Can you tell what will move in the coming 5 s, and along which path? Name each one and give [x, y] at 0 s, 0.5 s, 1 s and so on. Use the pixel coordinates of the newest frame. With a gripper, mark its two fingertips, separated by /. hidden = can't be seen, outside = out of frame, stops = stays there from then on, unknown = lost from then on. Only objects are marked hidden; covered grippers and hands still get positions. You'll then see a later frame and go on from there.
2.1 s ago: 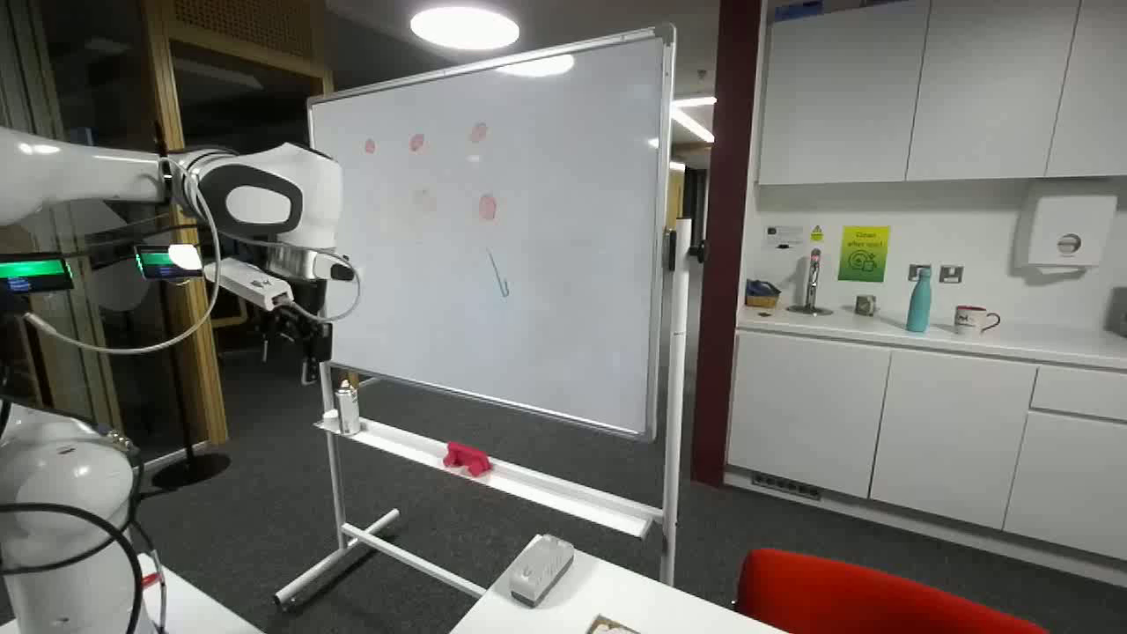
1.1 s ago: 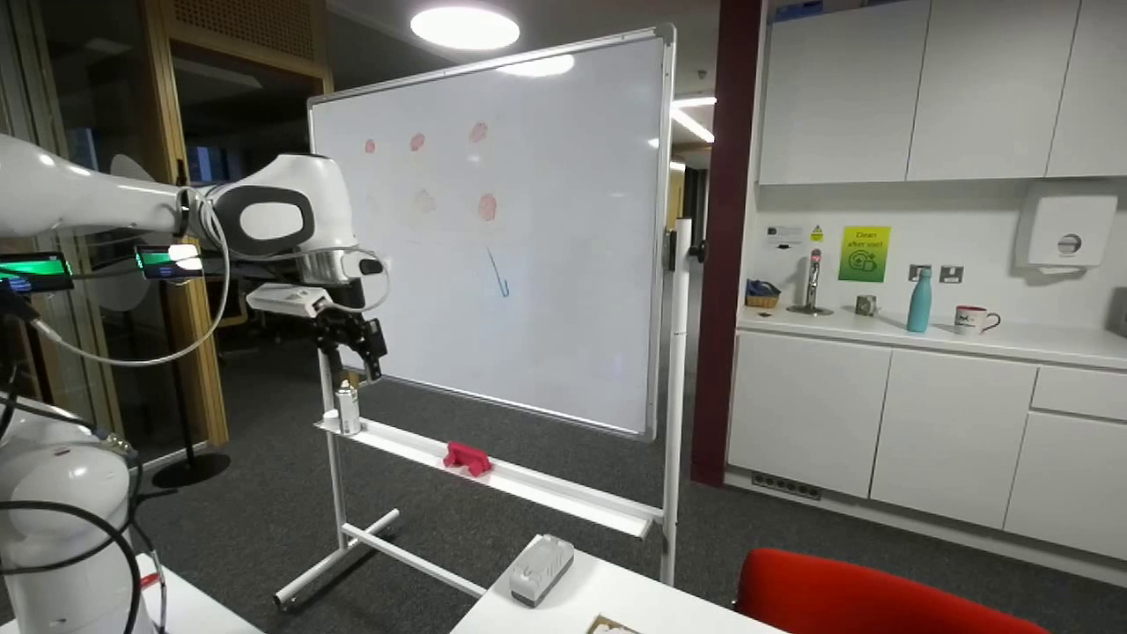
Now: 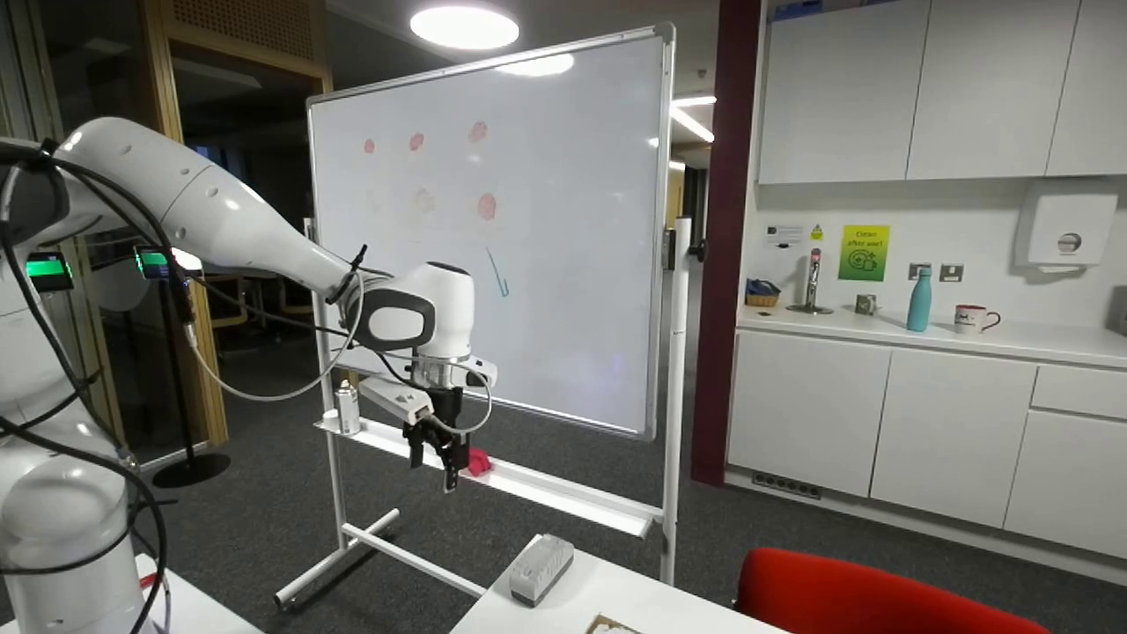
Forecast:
gripper: [449, 490]/[418, 468] [470, 481]/[439, 462] [507, 529]/[475, 510] [539, 561]/[503, 544] [541, 557]/[505, 542] [551, 557]/[513, 544] [547, 557]/[508, 540] [559, 556]/[521, 542] stops

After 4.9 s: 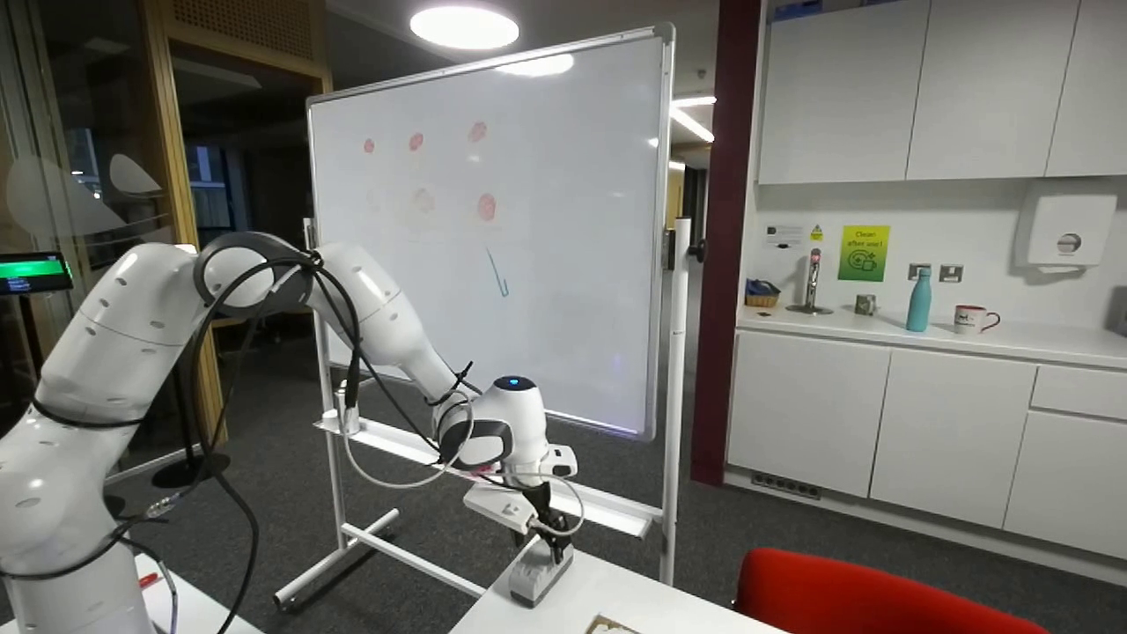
grey whiteboard eraser: [541, 569] [541, 569] [541, 569] [541, 569] [543, 570] [542, 560] [522, 526] [478, 493] [439, 466] [423, 456] [418, 458]
gripper: [558, 562]/[522, 545] [564, 572]/[526, 558] [566, 576]/[527, 563] [565, 571]/[528, 557] [560, 571]/[536, 563] [561, 564]/[537, 555] [544, 525]/[519, 520] [496, 486]/[472, 486] [445, 467]/[421, 470] [438, 436]/[416, 438] [428, 456]/[406, 455]

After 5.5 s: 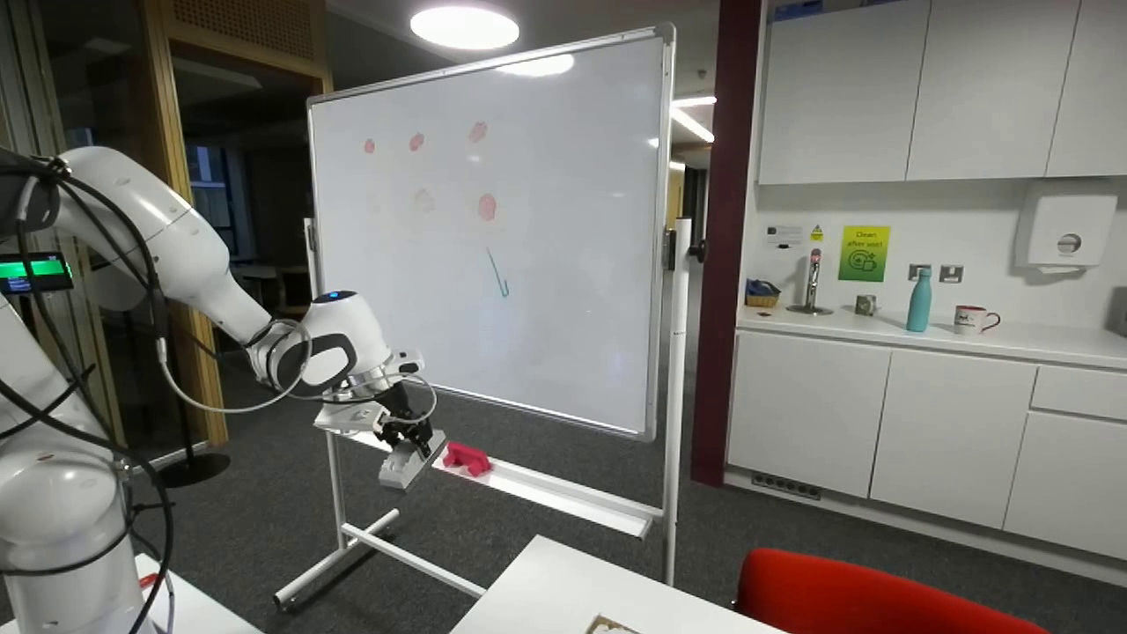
grey whiteboard eraser: [412, 460] [412, 460] [412, 460] [410, 450] [413, 424] [431, 376] [432, 344] [418, 331] stops
gripper: [427, 456]/[406, 454] [427, 456]/[406, 454] [427, 456]/[406, 454] [426, 454]/[405, 453] [426, 420]/[405, 421] [447, 367]/[427, 371] [446, 334]/[427, 338] [431, 324]/[410, 328] stops

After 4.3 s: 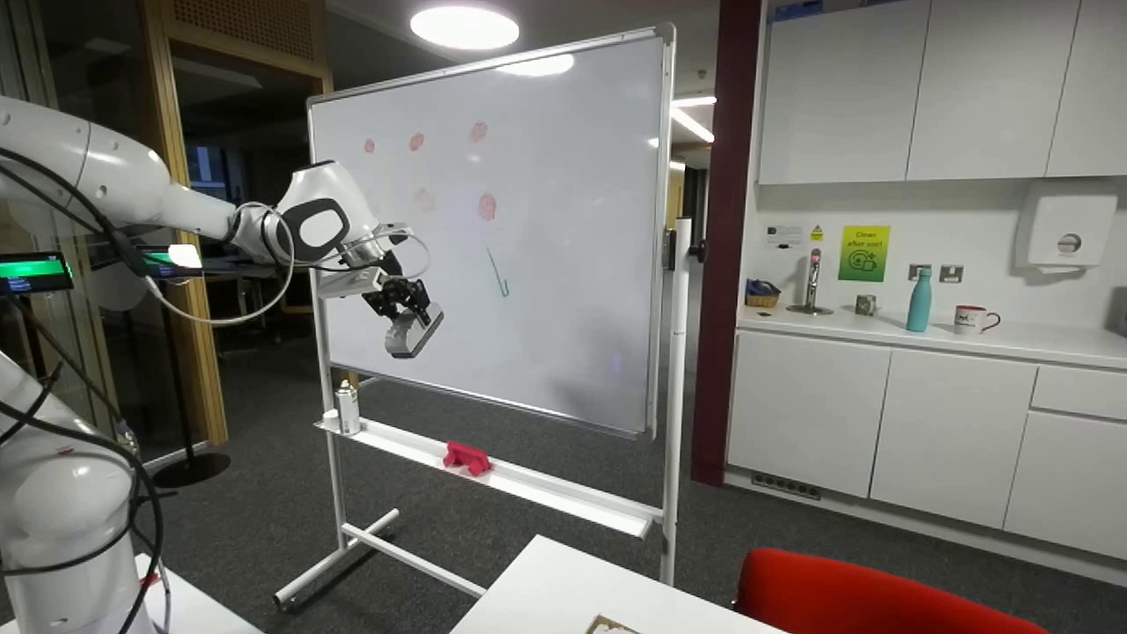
grey whiteboard eraser: [414, 331] [414, 331] [414, 331] [414, 331] [414, 331] [417, 330] [427, 329] [437, 322] [449, 305] [456, 280] [460, 272]
gripper: [428, 325]/[407, 328] [428, 325]/[407, 328] [428, 325]/[407, 328] [428, 325]/[407, 328] [428, 325]/[407, 328] [428, 325]/[407, 328] [435, 325]/[415, 329] [454, 313]/[434, 319] [461, 296]/[441, 303] [467, 271]/[449, 278] [471, 266]/[453, 272]

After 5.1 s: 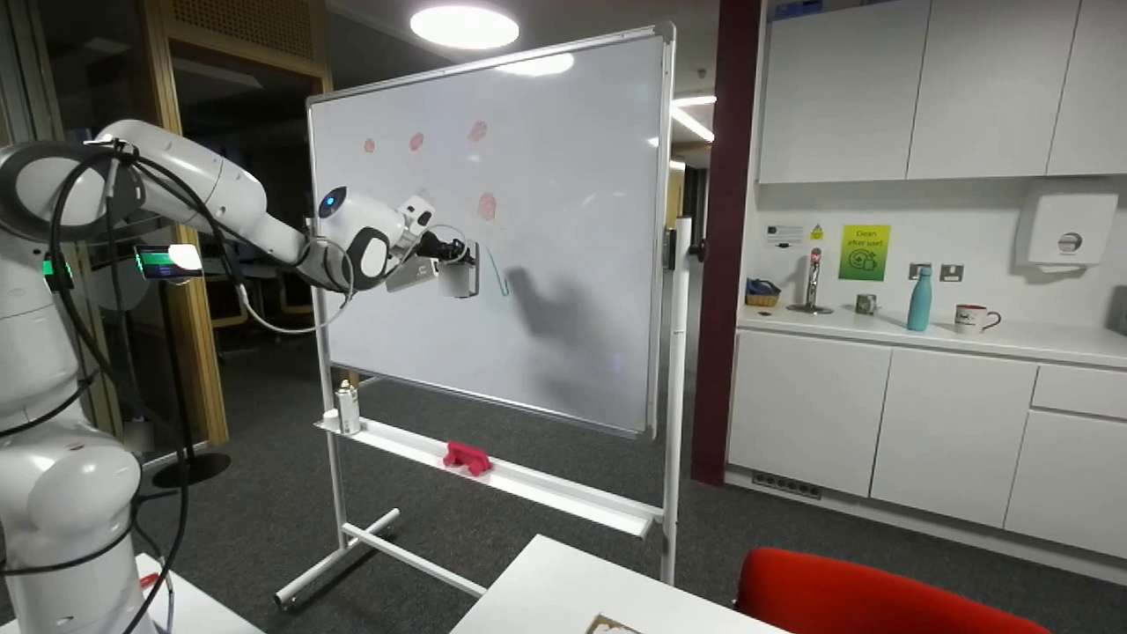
grey whiteboard eraser: [461, 269] [476, 264] [481, 266] [485, 275] [490, 276] [495, 272] [499, 273] [503, 276] [510, 285] [511, 289] [502, 291]
gripper: [473, 263]/[456, 270] [485, 258]/[469, 265] [490, 258]/[473, 265] [490, 268]/[473, 275] [501, 273]/[485, 281] [504, 268]/[489, 277] [498, 253]/[483, 262] [503, 262]/[488, 271] [516, 280]/[502, 290] [515, 285]/[502, 296] [507, 285]/[494, 296]

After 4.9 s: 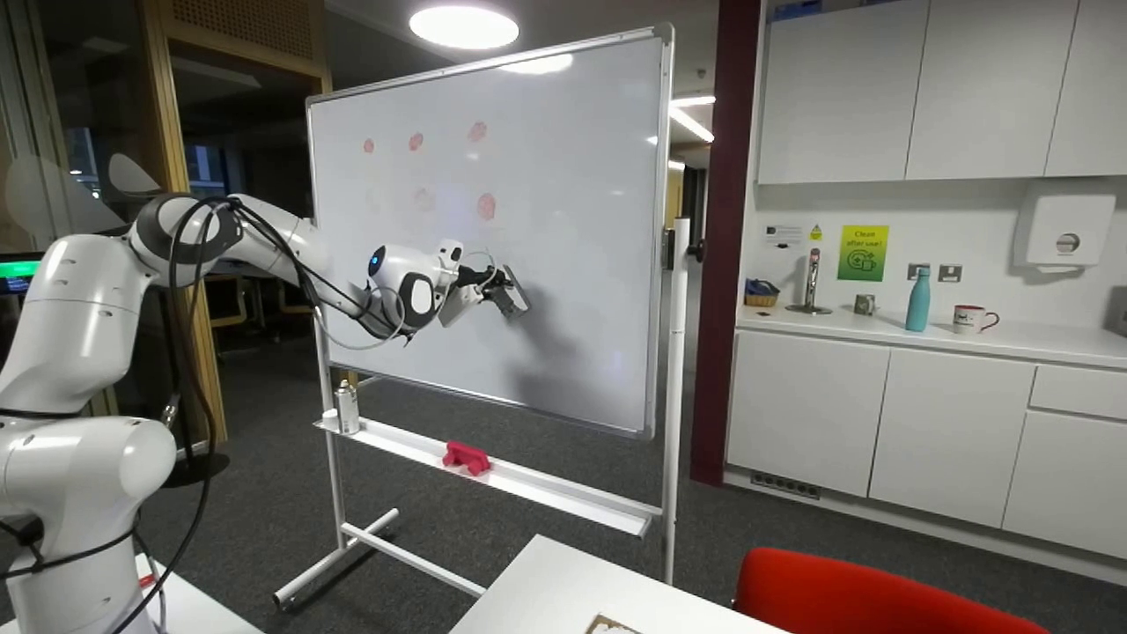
grey whiteboard eraser: [507, 291] [487, 292] [485, 286] [492, 277] [498, 268] [494, 273] [486, 283] [482, 267] [494, 266] [500, 271] [503, 275]
gripper: [511, 285]/[498, 296] [489, 284]/[477, 296] [489, 280]/[476, 291] [504, 258]/[491, 268] [505, 255]/[492, 266] [494, 275]/[482, 286] [490, 281]/[477, 292] [483, 259]/[471, 270] [497, 259]/[485, 270] [507, 271]/[495, 282] [506, 271]/[494, 282]

